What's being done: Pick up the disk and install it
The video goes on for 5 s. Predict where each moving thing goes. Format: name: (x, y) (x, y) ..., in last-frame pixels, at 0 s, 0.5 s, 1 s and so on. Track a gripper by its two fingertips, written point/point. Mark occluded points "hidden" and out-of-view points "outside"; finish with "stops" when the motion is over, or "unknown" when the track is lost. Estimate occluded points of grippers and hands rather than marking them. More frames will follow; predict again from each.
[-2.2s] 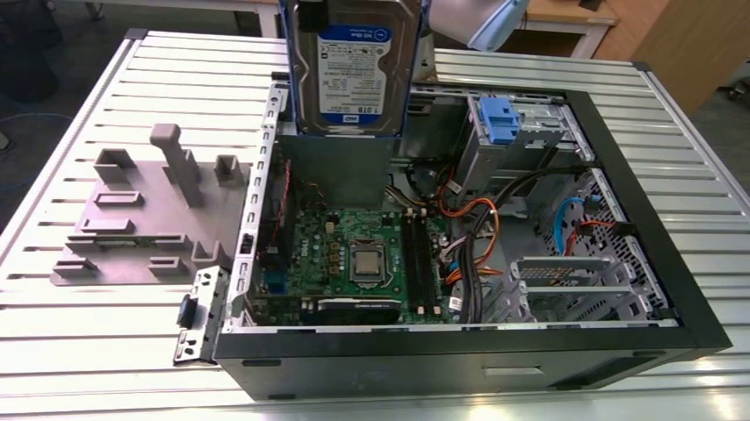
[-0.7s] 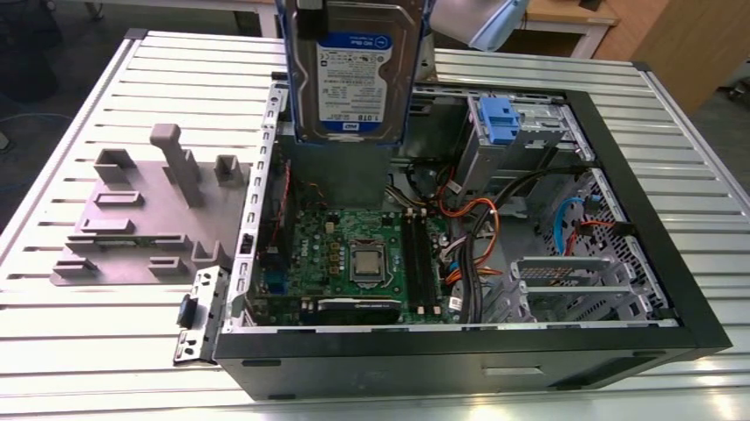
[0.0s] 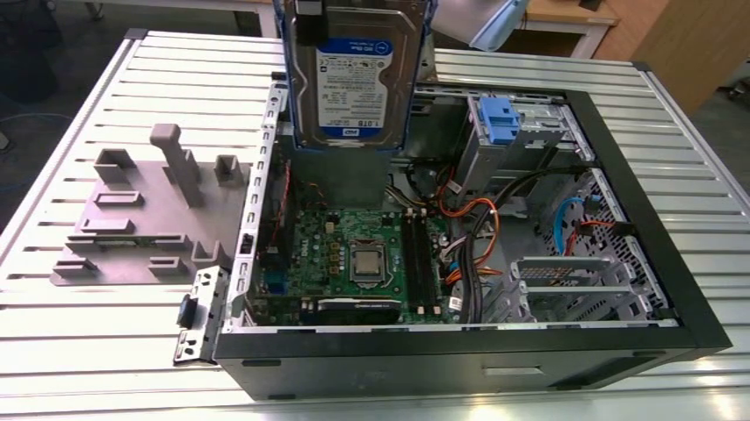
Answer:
hard disk in blue caddy: (353, 74) (357, 76) (365, 78) (376, 80) (376, 82) (378, 86) (383, 91) (395, 96) (408, 101) (420, 105) (426, 115)
gripper: (314, 24)/(312, 41) (315, 26)/(314, 44) (328, 28)/(327, 45) (337, 29)/(337, 47) (337, 31)/(337, 49) (337, 38)/(337, 56) (341, 43)/(341, 62) (365, 47)/(366, 66) (381, 50)/(383, 69) (382, 56)/(385, 76) (384, 68)/(386, 89)

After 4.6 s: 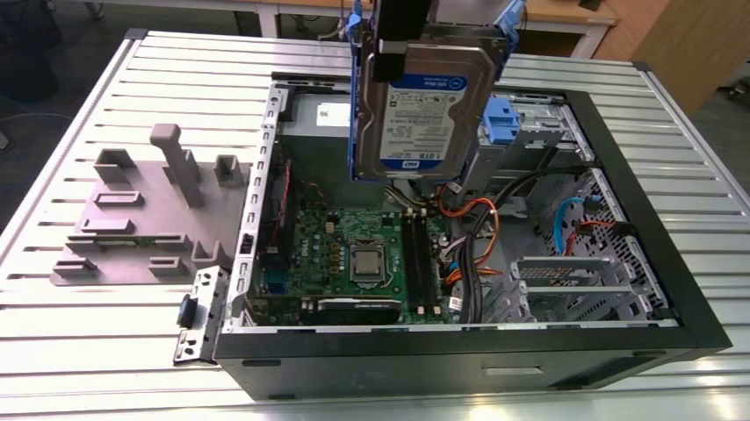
hard disk in blue caddy: (423, 106) (426, 117) (440, 123) (459, 126) (469, 135) (478, 145) (487, 156) (488, 157) (493, 161) (500, 166) (506, 167)
gripper: (383, 58)/(385, 78) (384, 71)/(387, 92) (397, 77)/(401, 98) (421, 79)/(426, 100) (435, 81)/(441, 102) (438, 93)/(444, 116) (442, 112)/(448, 137) (443, 113)/(450, 139) (446, 118)/(452, 146) (458, 123)/(465, 151) (474, 126)/(482, 154)

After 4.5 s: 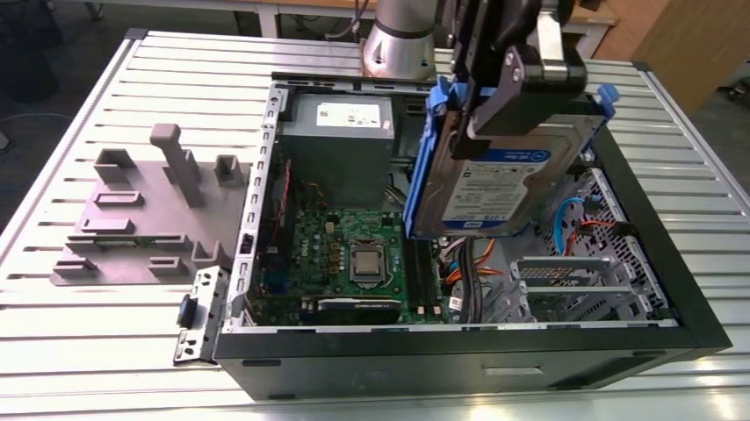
hard disk in blue caddy: (500, 166) (506, 167) (512, 168) (518, 168) (525, 171) (531, 174) (538, 177) (544, 180) (549, 183) (555, 186) (558, 188)
gripper: (458, 123)/(465, 151) (474, 126)/(482, 154) (476, 126)/(484, 154) (476, 126)/(484, 154) (477, 127)/(485, 155) (480, 133)/(489, 161) (499, 136)/(508, 165) (513, 140)/(524, 169) (518, 149)/(529, 178) stops

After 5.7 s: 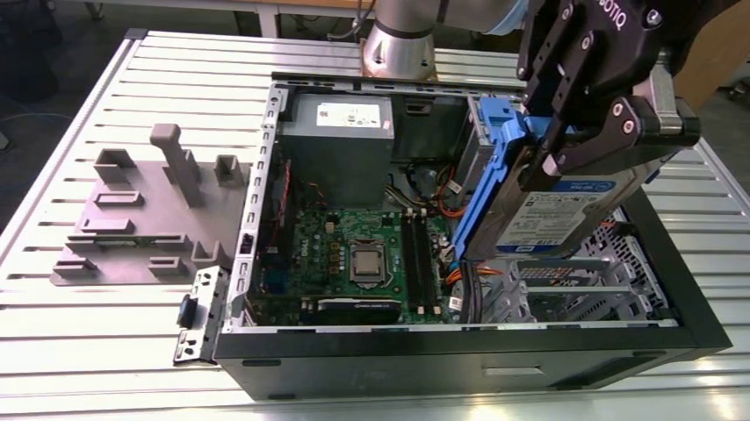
hard disk in blue caddy: (560, 191) (575, 192) (591, 194) (603, 196) (614, 199) (620, 204) (626, 208) (633, 210) (635, 213) stops
gripper: (521, 153)/(532, 182) (537, 155)/(548, 184) (557, 157)/(569, 186) (572, 160)/(585, 189) (579, 163)/(592, 192) (583, 169)/(597, 198) (593, 174)/(606, 202) (601, 177)/(615, 206) (603, 179)/(617, 208) (603, 183)/(617, 212) (601, 187)/(615, 216)

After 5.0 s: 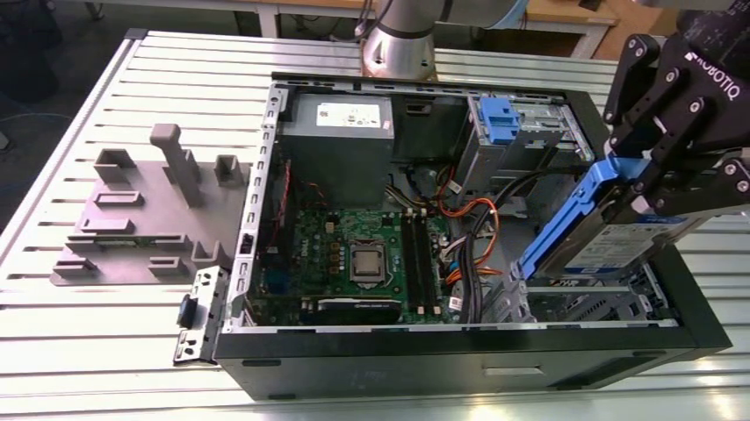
hard disk in blue caddy: (634, 219) (631, 222) (628, 226) (624, 229) (621, 233) (618, 236) (614, 239) (611, 242) (608, 246) (591, 261) (573, 276)
gripper: (601, 187)/(615, 216) (600, 191)/(614, 220) (598, 196)/(611, 225) (596, 200)/(609, 229) (593, 204)/(606, 233) (590, 209)/(603, 238) (587, 214)/(600, 243) stops

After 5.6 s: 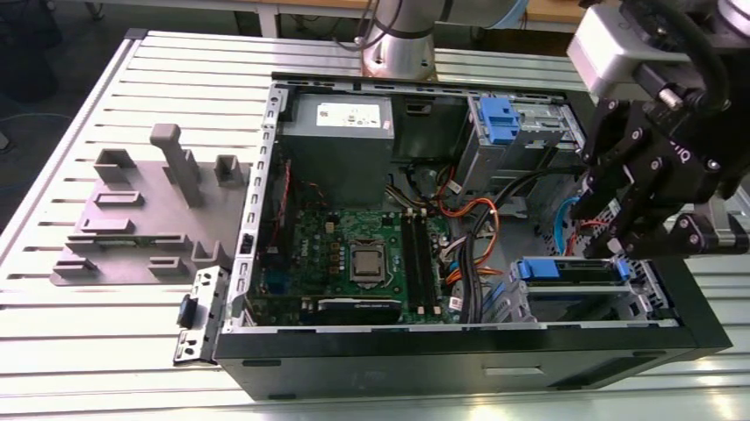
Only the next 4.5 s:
gripper: (580, 218)/(595, 254) (576, 225)/(589, 259) (574, 244)/(578, 253) (571, 253)/(572, 254) (566, 259)/(567, 259) (562, 263)/(562, 264) (562, 264)/(562, 264) (562, 264)/(562, 264) (562, 264)/(562, 264) (569, 264)/(570, 264)

